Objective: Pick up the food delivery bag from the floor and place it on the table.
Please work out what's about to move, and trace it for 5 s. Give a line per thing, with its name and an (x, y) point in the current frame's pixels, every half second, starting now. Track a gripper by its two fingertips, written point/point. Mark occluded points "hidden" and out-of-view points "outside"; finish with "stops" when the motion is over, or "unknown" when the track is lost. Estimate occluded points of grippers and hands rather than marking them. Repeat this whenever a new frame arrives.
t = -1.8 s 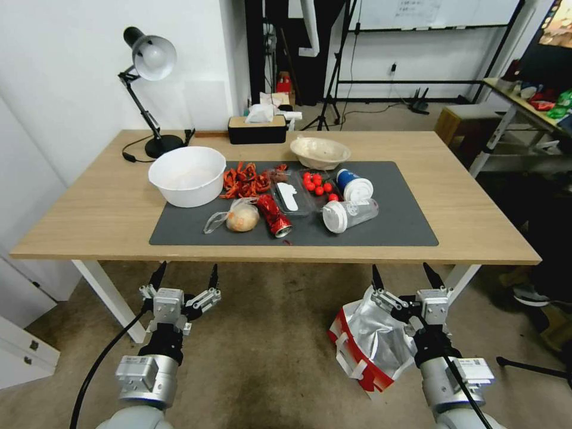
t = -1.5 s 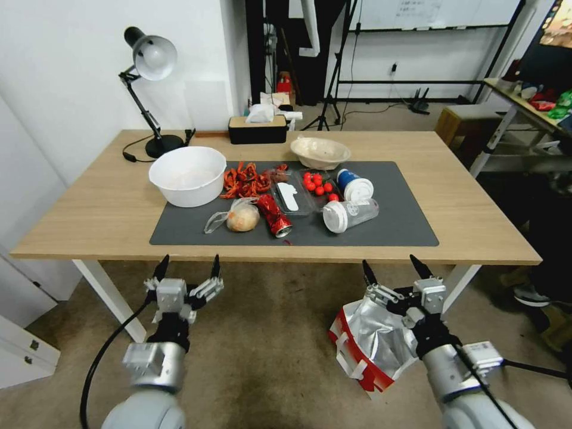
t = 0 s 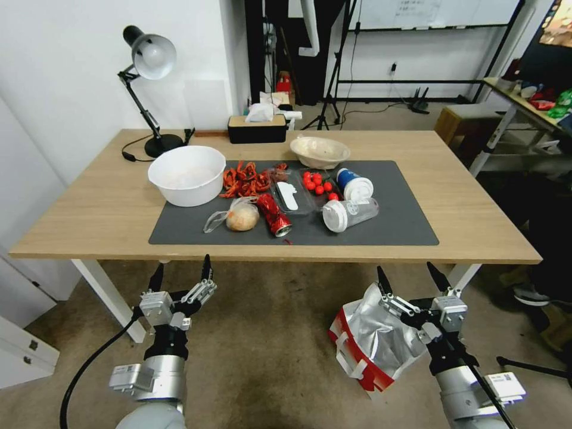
red and silver food delivery bag: (375, 340) (378, 337) (379, 335) (380, 332) (381, 330) (383, 328) (384, 325) (385, 324) (387, 322) (388, 319) (391, 317)

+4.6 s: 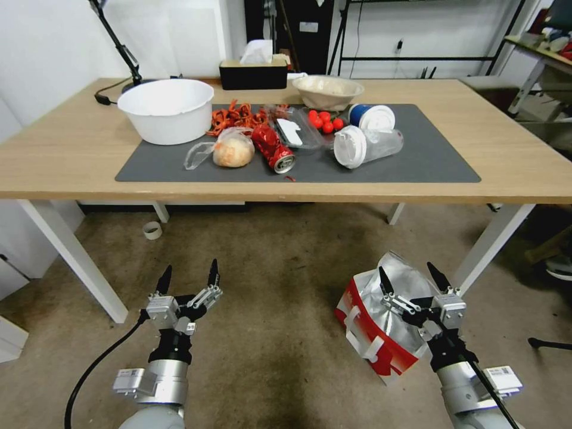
red and silver food delivery bag: (389, 319) (391, 316) (394, 314) (397, 311) (401, 307) (403, 303) (405, 300) (408, 296) stops

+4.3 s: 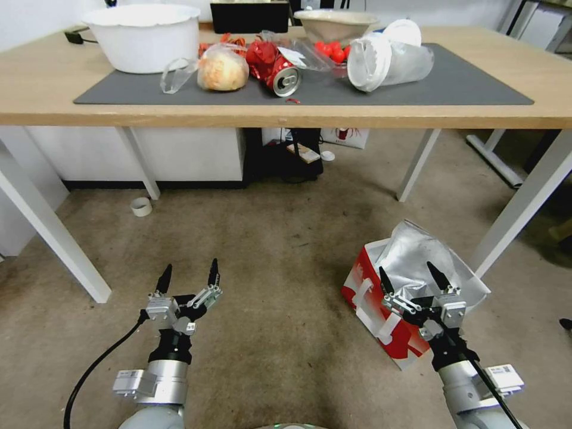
red and silver food delivery bag: (409, 293) (409, 294) (409, 294) (409, 295) (409, 295) (409, 295) (409, 295) (409, 295) (407, 293) (401, 287) (395, 281)
robot's right gripper: (428, 263)/(381, 268) (427, 263)/(381, 268) (429, 259)/(383, 266) (475, 212)/(430, 224) (479, 212)/(441, 228) (457, 232)/(425, 249) (456, 242)/(426, 259) (453, 249)/(427, 263) (444, 255)/(436, 259) (439, 256)/(438, 256) (430, 241)/(429, 241)

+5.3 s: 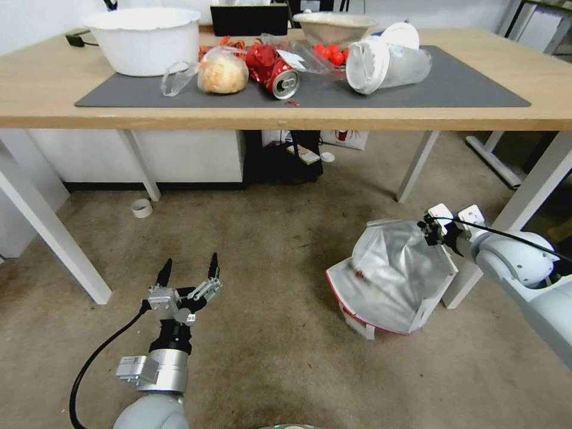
red and silver food delivery bag: (391, 277) (372, 280) (356, 284) (355, 298) (354, 311) (353, 313) (352, 314) (351, 316) (348, 319) (345, 321) (344, 327)
robot's left gripper: (173, 259)/(216, 254) (169, 257)/(212, 251) (166, 255)/(209, 248) (167, 249)/(212, 244) (165, 249)/(210, 244) stops
robot's right gripper: (418, 224)/(418, 224) (390, 218)/(390, 218) (367, 209)/(367, 209) (356, 214)/(356, 214) (348, 223)/(348, 223) (349, 227)/(349, 227) (350, 228)/(350, 228) (347, 228)/(347, 228) (344, 227)/(344, 227) (341, 228)/(341, 228) (338, 232)/(338, 232)

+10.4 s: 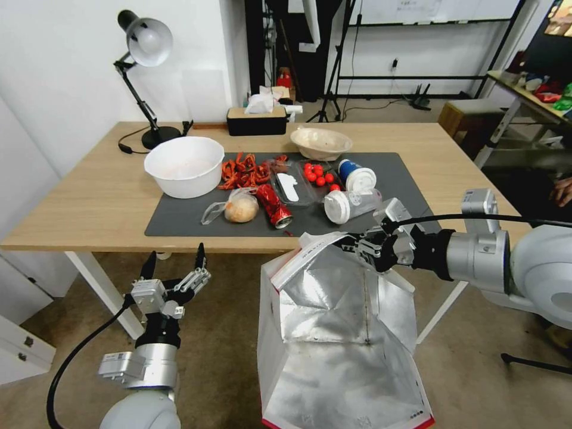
red and silver food delivery bag: (340, 339) (339, 339) (338, 339) (339, 339) (333, 324) (331, 284) (355, 237) (390, 188) (425, 140) (440, 134) (449, 139)
robot's right gripper: (331, 241)/(331, 241) (332, 241)/(331, 241) (331, 240)/(331, 240) (331, 241)/(331, 241) (329, 226)/(329, 227) (343, 172)/(343, 172) (367, 120)/(367, 120) (419, 56)/(419, 56) (482, 6)/(481, 6) (496, 10)/(496, 10) (510, 31)/(510, 30)

